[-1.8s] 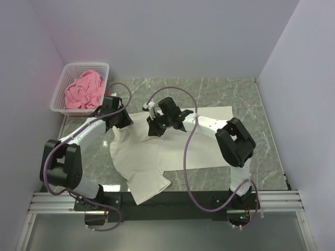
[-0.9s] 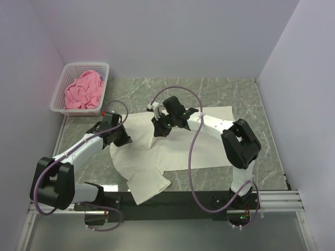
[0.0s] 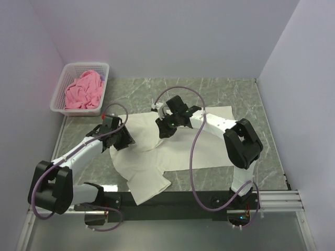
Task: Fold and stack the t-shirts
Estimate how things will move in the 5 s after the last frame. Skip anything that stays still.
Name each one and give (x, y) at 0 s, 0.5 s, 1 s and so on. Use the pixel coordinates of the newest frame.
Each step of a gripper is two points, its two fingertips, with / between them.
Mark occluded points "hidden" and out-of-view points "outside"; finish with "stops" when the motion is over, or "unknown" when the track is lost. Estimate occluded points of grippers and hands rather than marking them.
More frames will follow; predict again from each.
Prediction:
robot's left gripper: (128, 145)/(135, 142) (129, 149)/(142, 142) (139, 149)/(142, 147) (140, 149)/(141, 149) (141, 150)/(141, 150) (138, 155)/(142, 152) (119, 125)/(128, 119) (122, 117)/(126, 114) (122, 112)/(126, 109) (121, 109)/(130, 103) (121, 106)/(128, 102)
robot's right gripper: (160, 137)/(161, 135) (163, 136)/(168, 134) (163, 133)/(167, 132) (165, 139)/(169, 139) (166, 142)/(166, 142) (169, 141)/(169, 141) (192, 114)/(198, 116) (217, 107)/(221, 110) (224, 107)/(228, 111) (226, 106)/(230, 110) (228, 114)/(231, 116)

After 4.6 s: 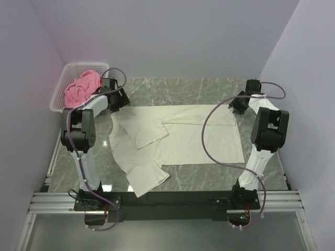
robot's left gripper: (120, 109)/(130, 103) (122, 110)/(128, 106) (124, 110)/(129, 107) (123, 108)/(130, 104) (123, 108)/(131, 103) (120, 109)/(132, 101) (117, 126)/(130, 119) (115, 159)/(124, 152) (113, 160)/(120, 154) (116, 159)/(122, 155) (119, 159)/(121, 158)
robot's right gripper: (229, 107)/(233, 111) (227, 118)/(230, 120) (229, 120)/(231, 122) (229, 120)/(232, 122) (235, 121)/(238, 123) (236, 121)/(239, 123) (229, 125)/(238, 132) (227, 141)/(235, 148) (228, 143)/(236, 150) (231, 151)/(239, 157) (234, 156)/(242, 162)

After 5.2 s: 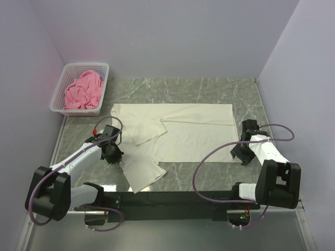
white t-shirt: (169, 139) (168, 139) (168, 140) (169, 138) (170, 133) (170, 131) stops
robot's left gripper: (120, 160)/(120, 160) (119, 161)/(119, 161) (119, 162)/(119, 162) (117, 158)/(117, 158) (114, 148)/(114, 148) (114, 146)/(114, 146) (115, 144)/(115, 144) (114, 143)/(114, 143) (103, 140)/(117, 130) (117, 168)/(130, 160) (124, 169)/(132, 165)
robot's right gripper: (234, 158)/(242, 164) (234, 160)/(240, 165) (238, 160)/(238, 160) (243, 153)/(243, 153) (243, 141)/(243, 141) (239, 134)/(239, 134) (237, 134)/(237, 134) (235, 127)/(238, 129) (214, 115)/(224, 119) (161, 150)/(170, 150) (155, 159)/(163, 159)

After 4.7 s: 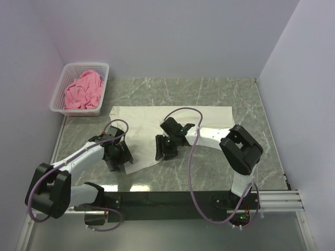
robot's left gripper: (121, 169)/(132, 162) (128, 168)/(129, 168) (131, 150)/(131, 150) (133, 123)/(133, 123) (134, 114)/(134, 114) (138, 111)/(138, 111) (139, 107)/(139, 107) (138, 107)/(144, 106) (118, 119)/(132, 112) (108, 137)/(118, 132) (105, 142)/(119, 134)
robot's right gripper: (156, 159)/(165, 159) (157, 160)/(160, 160) (154, 149)/(154, 149) (153, 130)/(153, 130) (156, 127)/(156, 127) (157, 128)/(158, 128) (160, 125)/(160, 125) (160, 122)/(166, 125) (159, 113)/(167, 112) (159, 116)/(164, 116) (191, 116)/(199, 117)

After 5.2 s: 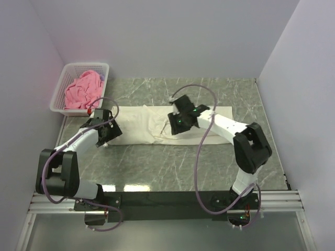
robot's right gripper: (173, 133)/(178, 131) (165, 137)/(169, 134) (164, 139)/(166, 137) (166, 128)/(166, 128) (170, 124)/(173, 121) (185, 132)/(190, 131) (187, 138)/(191, 138) (200, 119)/(204, 120) (228, 133)/(236, 140) (230, 139)/(235, 147) (231, 135)/(234, 142)

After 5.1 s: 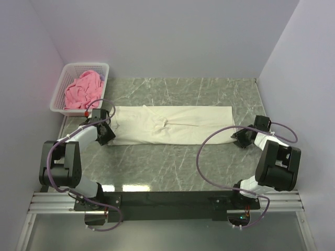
white t-shirt: (172, 125) (173, 128) (174, 129) (174, 129) (174, 129) (174, 131) stops
robot's left gripper: (108, 142)/(113, 138) (109, 143)/(110, 142) (105, 147)/(114, 140) (106, 150)/(112, 144) (107, 148)/(113, 142) (107, 144)/(107, 144) (106, 149)/(106, 149) (95, 145)/(109, 135) (114, 143)/(121, 139) (107, 150)/(116, 144) (116, 114)/(124, 108)
robot's right gripper: (232, 137)/(234, 142) (238, 146)/(238, 146) (239, 147)/(239, 147) (239, 147)/(239, 147) (239, 146)/(239, 147) (240, 147)/(240, 147) (240, 148)/(241, 150) (238, 127)/(245, 134) (203, 133)/(209, 137) (219, 135)/(224, 141) (217, 114)/(220, 117)

